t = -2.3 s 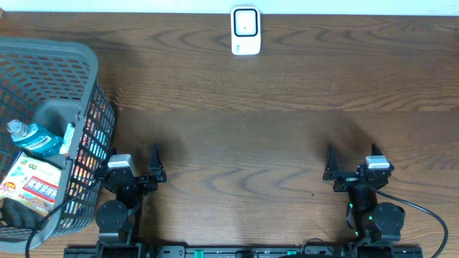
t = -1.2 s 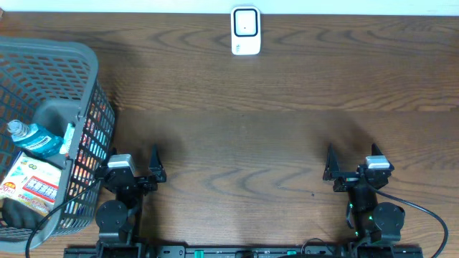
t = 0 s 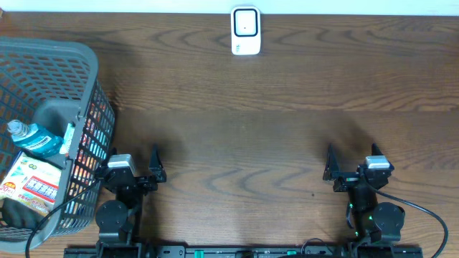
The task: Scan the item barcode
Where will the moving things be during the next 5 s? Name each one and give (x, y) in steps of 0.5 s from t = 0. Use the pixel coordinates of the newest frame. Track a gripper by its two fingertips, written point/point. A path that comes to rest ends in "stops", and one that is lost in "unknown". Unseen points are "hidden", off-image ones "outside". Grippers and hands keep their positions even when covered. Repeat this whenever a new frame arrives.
blue mouthwash bottle: (37, 140) (37, 140) (37, 140) (37, 140) (37, 140) (37, 140) (37, 140) (37, 140) (37, 139) (37, 139) (21, 122)
robot's left gripper: (116, 148)/(154, 146) (116, 148)/(154, 145) (125, 146)/(162, 147) (126, 125)/(166, 131) (117, 102)/(163, 111) (41, 77)/(84, 49) (9, 143)/(13, 101) (33, 148)/(30, 115) (31, 151)/(27, 120) (24, 142)/(23, 128) (6, 127)/(7, 113)

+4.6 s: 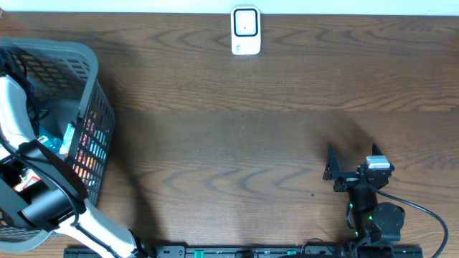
blue mouthwash bottle: (37, 138) (17, 118) (32, 74) (159, 75) (230, 111) (254, 120) (266, 120) (266, 126) stops
robot's left gripper: (23, 142)/(24, 129) outside (5, 88)/(4, 70) (146, 69)/(160, 63) (232, 94)/(244, 101) (258, 105)/(266, 113) (266, 102)/(274, 111) (264, 107)/(276, 121) (259, 80)/(283, 110) (34, 53)/(90, 35) (9, 162)/(13, 120)

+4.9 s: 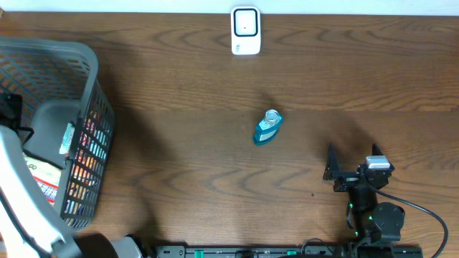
red chocolate bar: (88, 134) (88, 134) (87, 134) (71, 114) (35, 75) (109, 44) (182, 87) (213, 108) (231, 122) (241, 130) (241, 130)
robot's left gripper: outside/(1, 114) (55, 165)/(61, 130) (77, 165)/(83, 133) (79, 142)/(80, 137) (26, 97)/(27, 95) (85, 66)/(86, 65) (175, 96)/(176, 95) (215, 117)/(216, 117) (221, 134)/(240, 120) (182, 102)/(211, 82) (42, 87)/(73, 53)

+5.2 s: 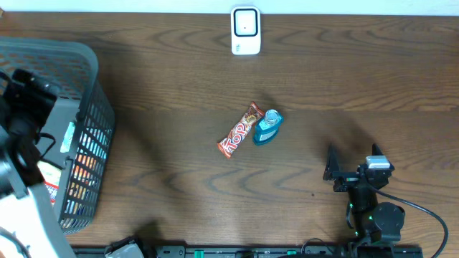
light teal wipes packet: (82, 142) (82, 142) (82, 142) (81, 141) (77, 134) (19, 84) (122, 53) (231, 69) (316, 86) (310, 108) (308, 106)
robot's left gripper: (19, 117)/(41, 76) (45, 153)/(56, 115) (66, 159)/(77, 128) (75, 146)/(82, 132) (63, 137)/(68, 126) outside (106, 48)/(112, 38) (255, 36)/(266, 33) (314, 78)/(325, 79) (307, 93)/(321, 96) (312, 80)/(332, 86)

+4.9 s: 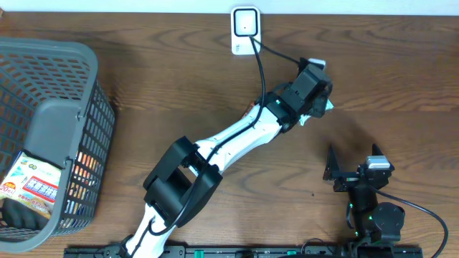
small orange tissue pack: (85, 165) (85, 165) (85, 165) (85, 165) (85, 165) (84, 165) (53, 134) (68, 84) (173, 127) (231, 157) (242, 163)
robot's left gripper: (307, 89)/(326, 94) (256, 43)/(289, 56) outside/(26, 62) (21, 169)/(25, 134) (76, 181)/(84, 152) (79, 168)/(82, 157) (56, 144)/(59, 134) (29, 71)/(35, 60) (183, 125)/(193, 123) (233, 153)/(241, 155) (223, 150)/(255, 159)

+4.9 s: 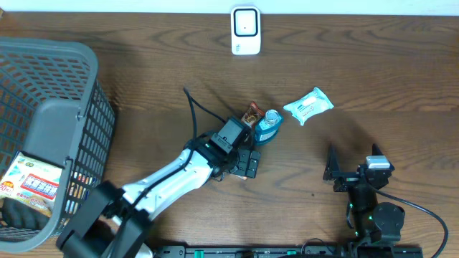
large colourful printed pouch: (40, 186) (40, 186) hidden (40, 186) (40, 186) (40, 186) (40, 186) (34, 178) (18, 79) (140, 73) (198, 101)
robot's left gripper: (225, 156)/(256, 164) (184, 89)/(228, 93) (46, 49)/(99, 25) outside/(17, 105) (9, 195)/(19, 157) (37, 203)/(54, 170) (42, 202)/(57, 175) (44, 180)/(45, 178) outside (164, 69)/(165, 69) (219, 109)/(221, 108)

